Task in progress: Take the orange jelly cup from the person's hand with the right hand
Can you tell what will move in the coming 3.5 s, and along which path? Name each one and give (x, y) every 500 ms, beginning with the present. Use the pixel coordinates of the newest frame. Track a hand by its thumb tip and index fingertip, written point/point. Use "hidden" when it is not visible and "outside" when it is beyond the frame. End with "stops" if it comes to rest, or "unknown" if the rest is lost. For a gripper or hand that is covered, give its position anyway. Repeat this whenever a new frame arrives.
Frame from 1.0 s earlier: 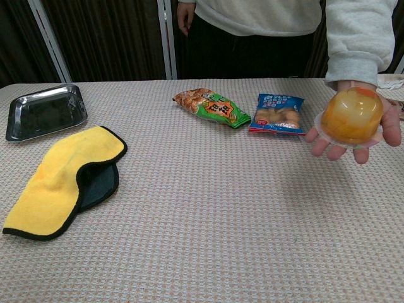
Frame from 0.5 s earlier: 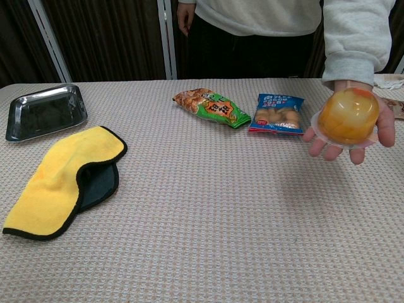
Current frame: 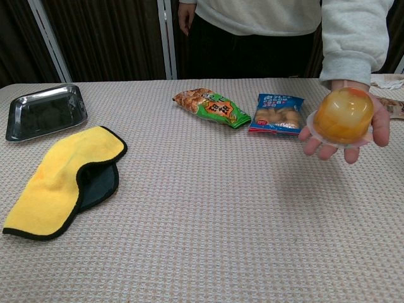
orange jelly cup: (342, 118) (340, 117) (343, 115) (344, 115) (348, 120) (352, 98) (403, 112) (403, 183)
robot right hand: outside outside (364, 124)/(342, 73) (352, 127)/(332, 85) (349, 123)/(334, 93) (354, 101)/(340, 69) outside outside
human hand on the right: (382, 145)/(351, 162) (379, 143)/(349, 161) (382, 143)/(352, 162) (383, 143)/(354, 162) (382, 149)/(353, 171) (379, 150)/(338, 167) (367, 147)/(322, 162) (367, 141)/(322, 157)

